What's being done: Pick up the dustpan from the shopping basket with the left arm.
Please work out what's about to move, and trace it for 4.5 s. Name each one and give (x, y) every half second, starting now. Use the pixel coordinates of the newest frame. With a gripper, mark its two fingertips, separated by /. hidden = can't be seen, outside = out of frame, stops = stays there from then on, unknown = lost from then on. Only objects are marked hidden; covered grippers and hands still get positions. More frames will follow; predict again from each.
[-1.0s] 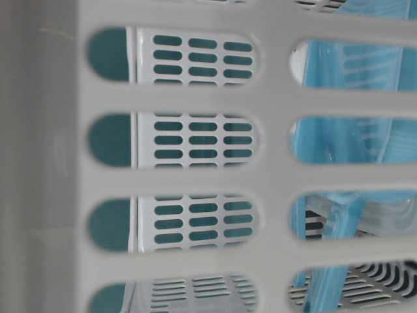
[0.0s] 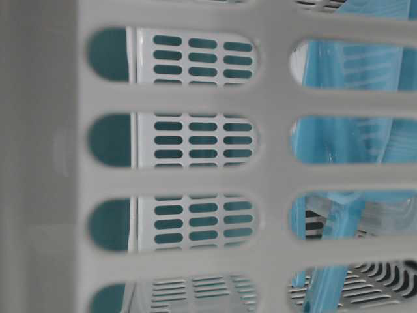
blue plastic dustpan: (357, 121) (357, 121) (357, 121) (351, 119) (316, 111) hidden hidden hidden hidden hidden
black robot gripper: outside (189, 218)/(190, 230) (322, 229)/(311, 253) (362, 244)/(378, 266) (308, 237)/(300, 256) outside outside outside outside outside

